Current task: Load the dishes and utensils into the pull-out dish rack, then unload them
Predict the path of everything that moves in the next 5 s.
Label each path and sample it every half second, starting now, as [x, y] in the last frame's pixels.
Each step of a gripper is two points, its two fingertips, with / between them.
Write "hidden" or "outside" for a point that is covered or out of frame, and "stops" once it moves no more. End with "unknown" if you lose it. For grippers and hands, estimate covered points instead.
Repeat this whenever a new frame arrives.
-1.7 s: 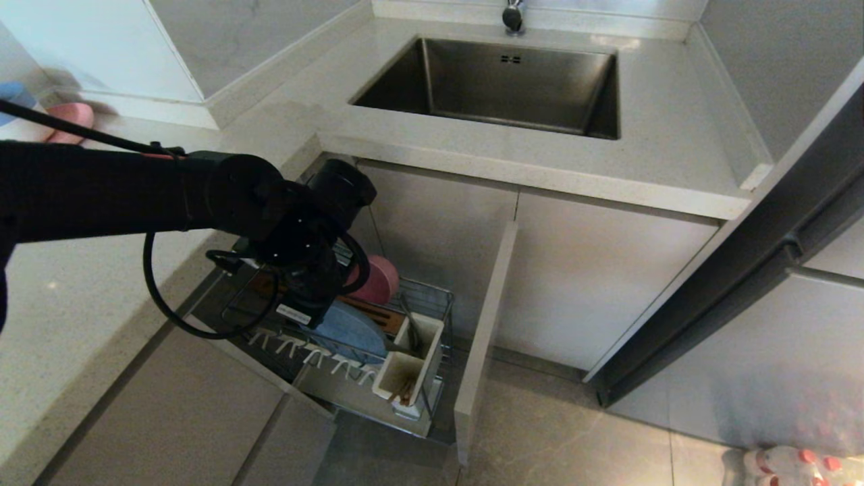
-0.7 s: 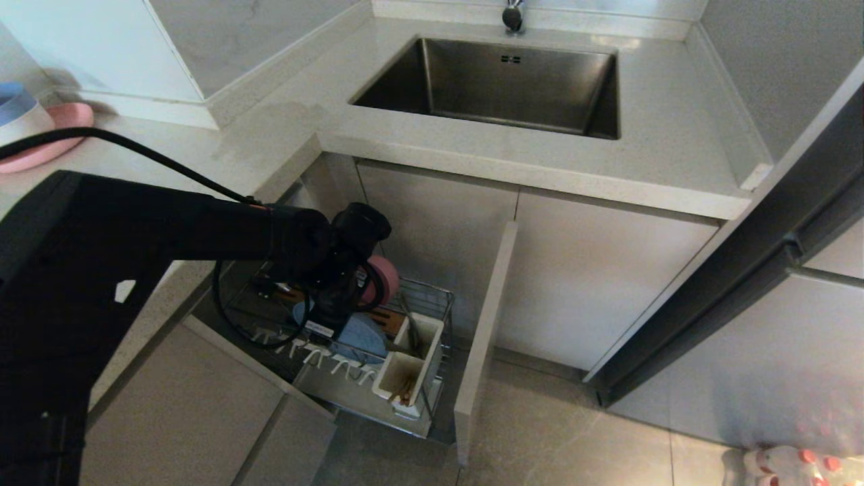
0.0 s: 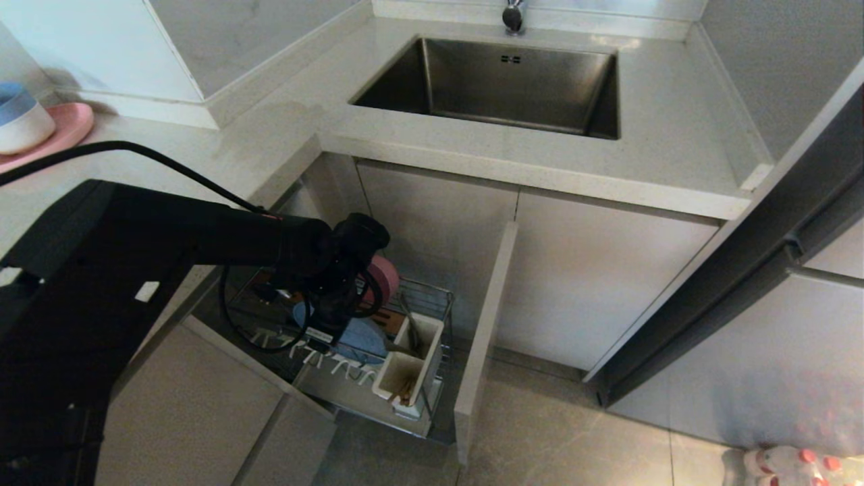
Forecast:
blue plate: [339, 333] [338, 334] [336, 333] [333, 322] [337, 311] [346, 279] [269, 193] [127, 107] hidden hidden [4, 243]
robot's left gripper: [325, 347]/[356, 297] [335, 332]/[348, 311] [339, 324]/[345, 315] [337, 304]/[344, 294] [343, 279]/[347, 273] [358, 245]/[362, 238] [277, 111]/[284, 100] [5, 10]/[16, 1] outside outside [49, 210]/[60, 212]

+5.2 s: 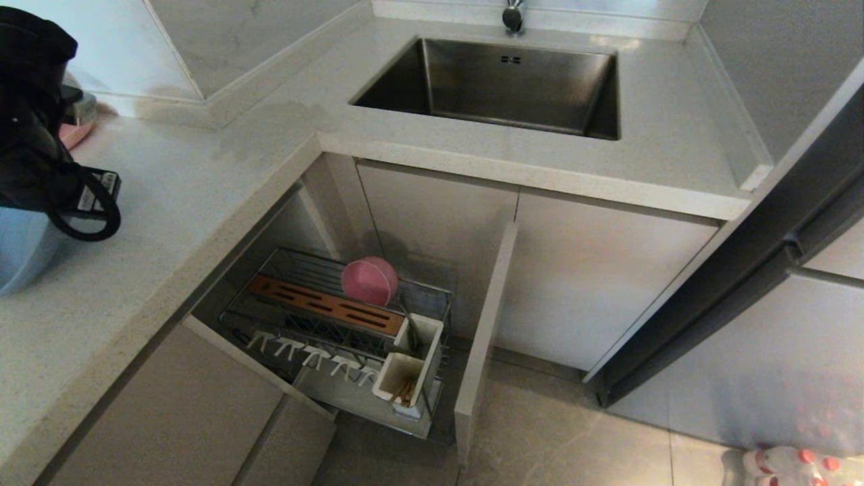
blue plate: [7, 239] [18, 235] [25, 238] [29, 241] stops
robot's left gripper: [61, 210]/[72, 211] [73, 215]/[84, 218] [71, 225]/[81, 228] [74, 235]/[84, 237] [76, 236]/[86, 239] [58, 230]/[100, 242] [44, 213]/[127, 238] [37, 189]/[110, 209] [14, 192]/[18, 192] [14, 228]/[17, 227] [95, 248]/[97, 246]

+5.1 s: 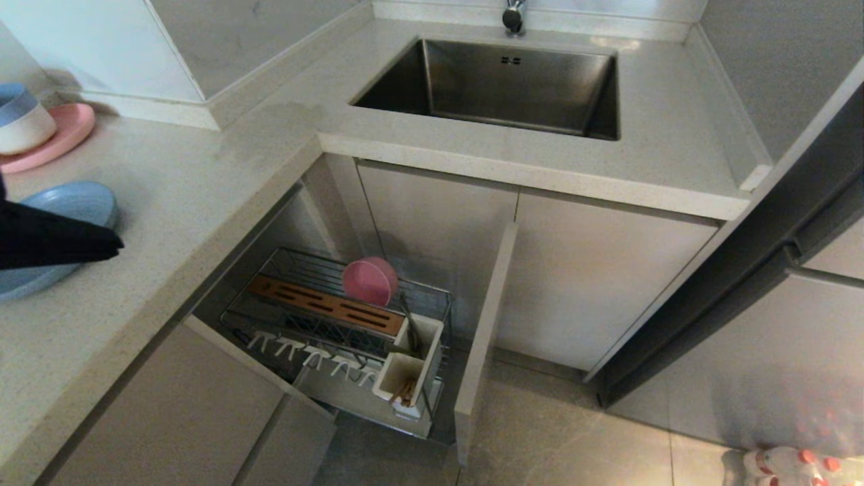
robot's left gripper: [113, 241]/[115, 239] [232, 226]/[234, 224] [302, 251]/[303, 250] [340, 271]/[341, 270] [346, 282]/[366, 265] [348, 282]/[383, 253] [351, 283]/[390, 251] [357, 282]/[397, 251] stops

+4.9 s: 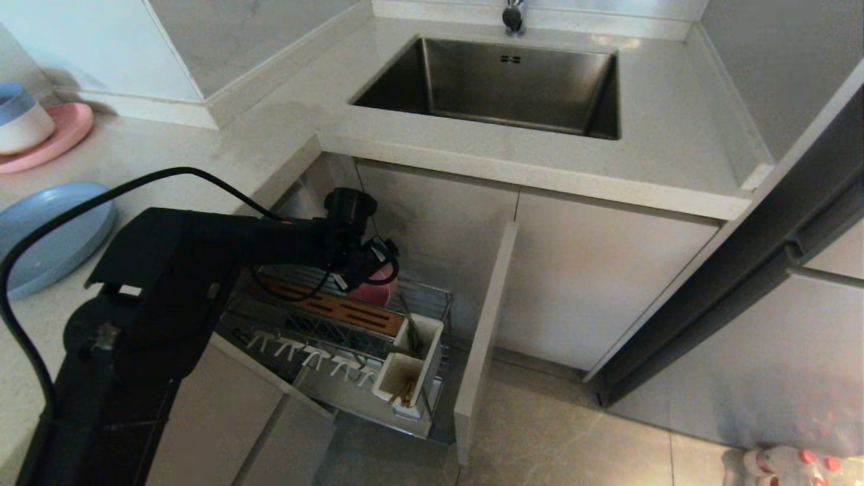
pink bowl: [370, 281] [366, 281] [348, 278] [335, 241] [256, 169] [193, 112] hidden hidden hidden [4, 228] [3, 234]
robot's left gripper: [357, 283]/[397, 253] [370, 274]/[386, 263] [375, 260]/[376, 259] [385, 234]/[386, 233] [398, 190]/[399, 189] [135, 58]/[136, 56] outside outside outside [16, 236]/[18, 236] [23, 243]/[25, 243]

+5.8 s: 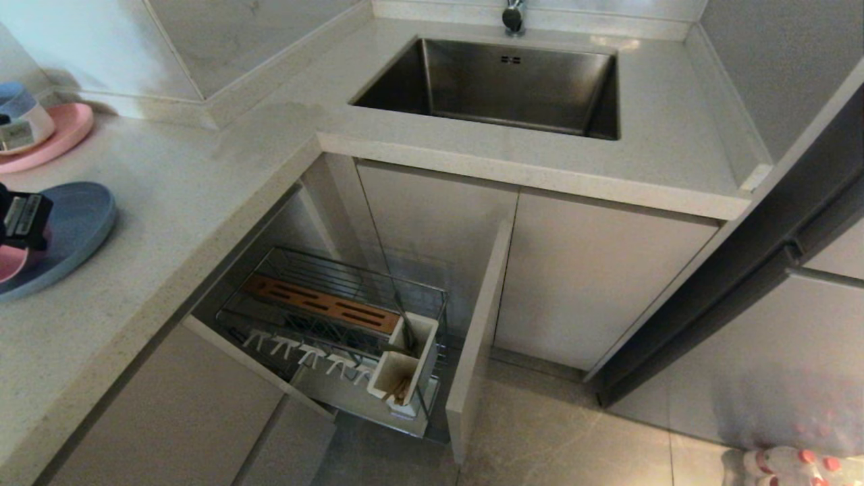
pink bowl: [3, 243] [18, 237] [22, 236] [22, 236] [22, 236] [22, 236] [22, 236] [22, 236] [22, 236] hidden hidden
robot's left gripper: [30, 247]/[32, 247] [13, 242]/[40, 244] outside/[54, 233] outside/[10, 181] outside outside [85, 258]/[87, 257] [273, 294]/[274, 293] [338, 310]/[339, 310] [364, 317]/[371, 316] [363, 306]/[399, 300]

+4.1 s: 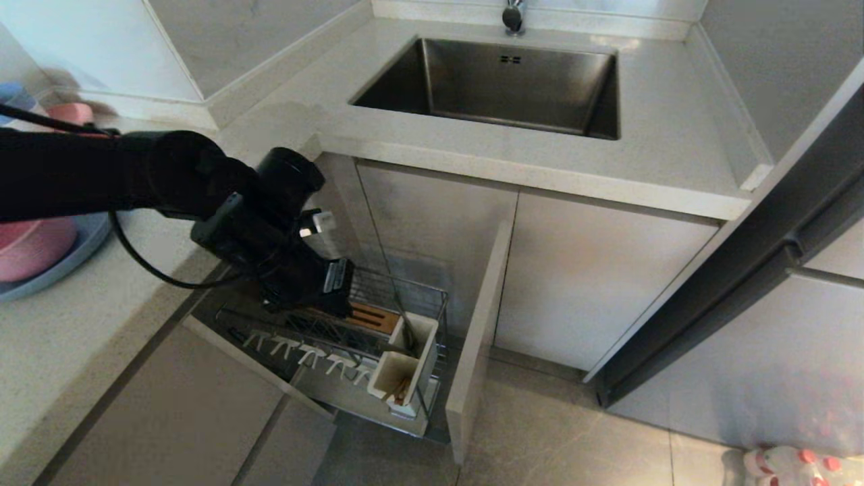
robot's left gripper: [346, 312]/[347, 312] [362, 318]/[374, 316] [364, 303]/[403, 297] [372, 303]/[418, 296] [371, 307]/[418, 291] stops

